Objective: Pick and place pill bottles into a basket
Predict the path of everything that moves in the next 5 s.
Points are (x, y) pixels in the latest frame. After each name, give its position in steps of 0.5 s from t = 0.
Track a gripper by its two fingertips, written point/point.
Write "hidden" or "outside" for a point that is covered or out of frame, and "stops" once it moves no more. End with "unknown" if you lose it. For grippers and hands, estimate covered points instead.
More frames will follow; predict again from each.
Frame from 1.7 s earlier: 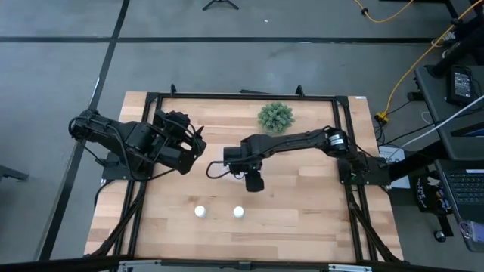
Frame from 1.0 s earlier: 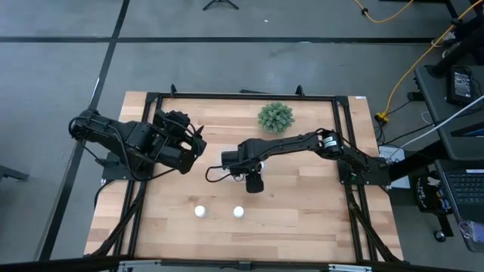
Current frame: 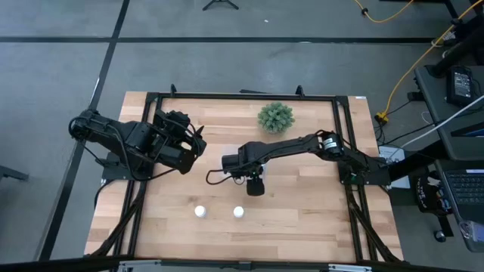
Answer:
robot's left gripper: (188, 116)/(203, 126) (189, 119)/(203, 130) (185, 136)/(197, 150) (180, 178)/(189, 191) (187, 186)/(200, 200) (203, 210)/(213, 225) (206, 212)/(217, 227) (209, 215)/(220, 231) (214, 220)/(224, 236) (216, 221)/(226, 237) (218, 223)/(224, 232)
robot's right gripper: (255, 183)/(254, 172) (246, 171)/(247, 158) (267, 130)/(272, 116) (298, 114)/(308, 104) (290, 127)/(298, 117) (290, 131)/(296, 118) (289, 134)/(295, 122) stops

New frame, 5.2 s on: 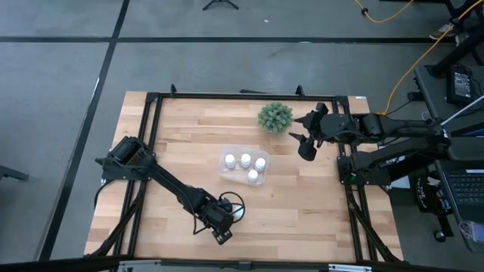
robot's left gripper: (219, 224)/(223, 231) (212, 200)/(217, 207) (220, 175)/(223, 182) (231, 160)/(232, 168) (236, 164)/(237, 172) (240, 172)/(239, 180) (243, 170)/(243, 178) (241, 171)/(241, 179) (241, 169)/(241, 178) (240, 171)/(240, 181) (239, 165)/(239, 181)
robot's right gripper: (289, 134)/(294, 121) (289, 130)/(295, 117) (289, 125)/(295, 112) (286, 124)/(293, 113) (281, 130)/(287, 119) (283, 133)/(289, 121) stops

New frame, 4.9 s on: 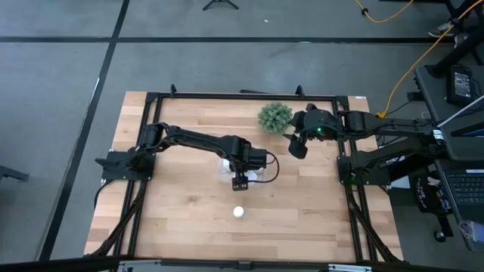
robot's left gripper: (241, 166)/(242, 180) (229, 161)/(230, 178) (233, 139)/(232, 158) (206, 105)/(212, 125) (161, 107)/(163, 125) (179, 134)/(177, 150) (193, 153)/(188, 168) (193, 141)/(192, 156) stops
robot's right gripper: (283, 135)/(288, 124) (284, 136)/(288, 124) (283, 136)/(287, 123) (271, 141)/(271, 127) (268, 138)/(269, 123) (266, 136)/(267, 121) (266, 143)/(267, 127) (267, 148)/(267, 132) (257, 172)/(255, 157) (239, 192)/(238, 178) (234, 197)/(238, 183)

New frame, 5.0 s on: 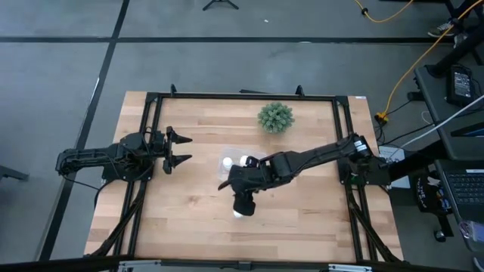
robot's right gripper: (234, 197)/(238, 183) (237, 202)/(243, 191) (231, 218)/(237, 207) (238, 210)/(245, 199) (229, 189)/(234, 177) (237, 178)/(241, 168) (234, 201)/(235, 190) (239, 201)/(241, 188) (238, 211)/(242, 191) (232, 218)/(236, 198) (236, 220)/(238, 201)

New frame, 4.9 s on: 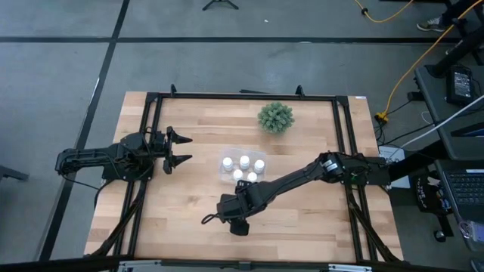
robot's right gripper: (235, 220)/(237, 201) (235, 222)/(237, 203) (236, 218)/(237, 210) (234, 210)/(235, 201) (222, 185)/(223, 177) (220, 167)/(221, 159) (219, 173)/(220, 165) (222, 177)/(223, 169) (223, 181)/(224, 174) (223, 184)/(226, 173) (222, 187)/(226, 170)

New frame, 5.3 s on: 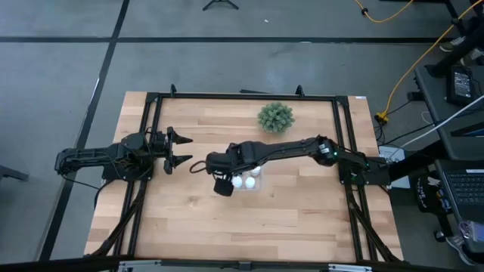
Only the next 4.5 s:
robot's right gripper: (219, 182)/(225, 165) (229, 169)/(229, 146) (280, 153)/(279, 128) (321, 134)/(320, 109) (317, 149)/(316, 129) (310, 165)/(307, 146) (303, 156)/(304, 139) (303, 155)/(304, 139) (304, 162)/(303, 144) (303, 162)/(303, 144)

